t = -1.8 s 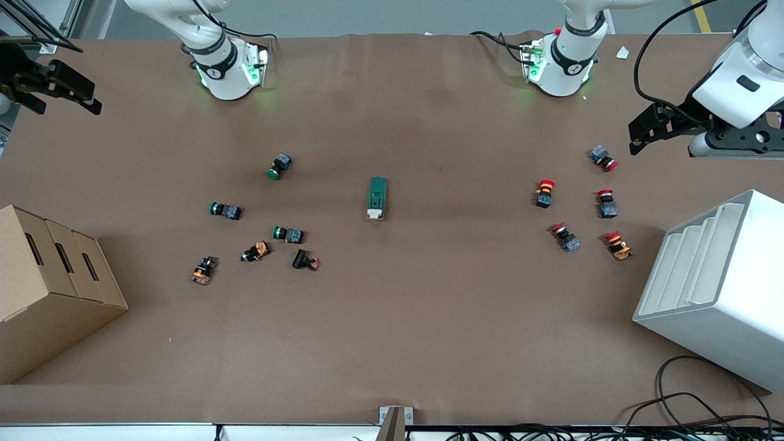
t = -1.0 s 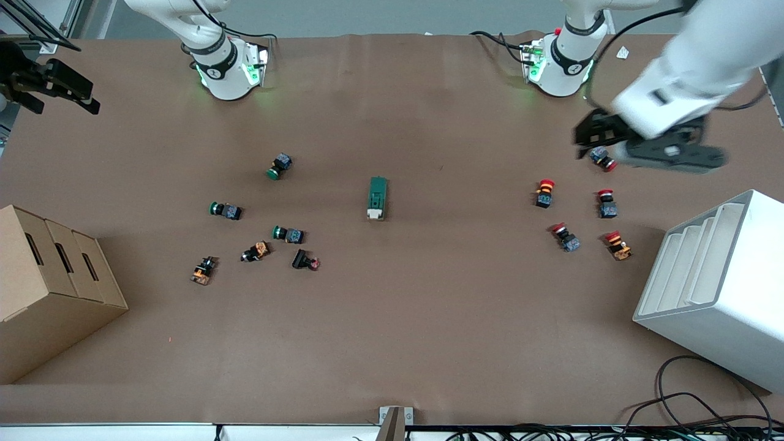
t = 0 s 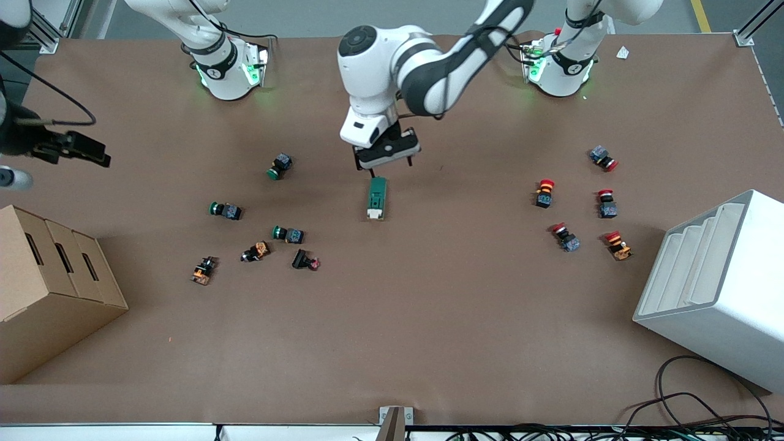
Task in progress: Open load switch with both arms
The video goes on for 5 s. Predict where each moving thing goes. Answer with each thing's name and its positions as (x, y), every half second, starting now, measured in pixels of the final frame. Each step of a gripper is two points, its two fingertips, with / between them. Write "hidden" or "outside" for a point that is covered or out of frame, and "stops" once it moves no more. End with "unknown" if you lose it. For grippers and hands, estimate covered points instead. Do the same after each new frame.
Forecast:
robot's left gripper: (373, 174)/(407, 163) (361, 167)/(390, 158) (362, 175)/(391, 171) (360, 179)/(389, 179) (366, 183)/(395, 183) stops
robot's right gripper: (61, 160)/(108, 163) (124, 165)/(165, 181) (229, 185)/(258, 212) (275, 203)/(296, 234) (319, 214)/(332, 247) (346, 206)/(353, 238) (361, 199)/(366, 231) (370, 191)/(375, 222) (370, 186)/(376, 217) (365, 176)/(371, 207) (371, 164)/(377, 195)

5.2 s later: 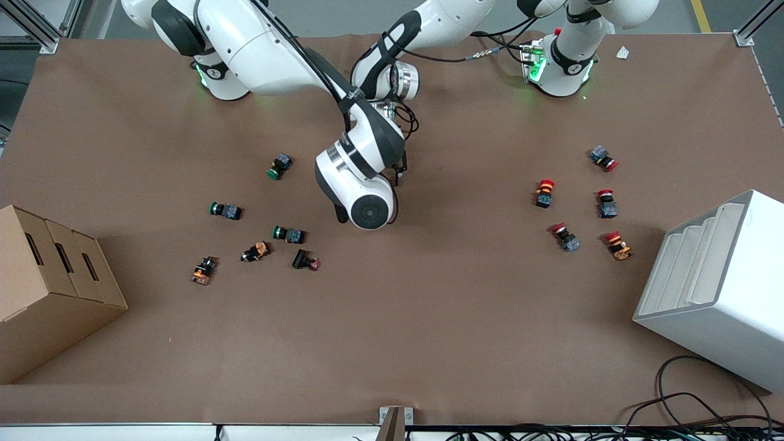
robot's left gripper: (367, 186)/(396, 186) (367, 186)/(396, 186) (367, 186)/(396, 186) (367, 186)/(396, 186) (367, 186)/(396, 186) (367, 186)/(396, 186) (364, 186)/(393, 185) (360, 179)/(394, 174) (389, 201)/(432, 193) (479, 232)/(526, 224) (578, 208)/(630, 208)
robot's right gripper: (371, 161)/(378, 192) (372, 157)/(379, 188) (371, 154)/(378, 185) (371, 158)/(378, 188) (346, 179)/(358, 211) (249, 213)/(277, 241) (154, 238)/(190, 254) (80, 233)/(125, 238) (65, 222)/(113, 226) (47, 205)/(98, 210) (39, 164)/(91, 169)

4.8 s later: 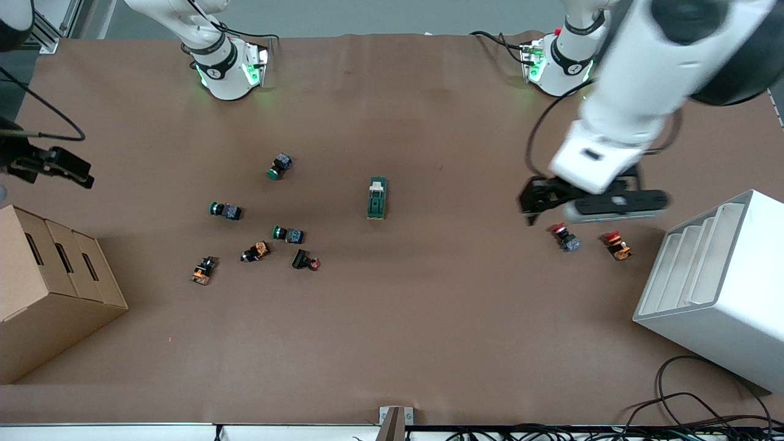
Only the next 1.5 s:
robot's left gripper: (533, 221)/(584, 218) (619, 175)/(673, 180) (627, 143)/(680, 151) (642, 138)/(694, 144)
robot's right gripper: (37, 178)/(90, 183) (37, 147)/(90, 152) (32, 138)/(82, 144) (28, 136)/(78, 142)

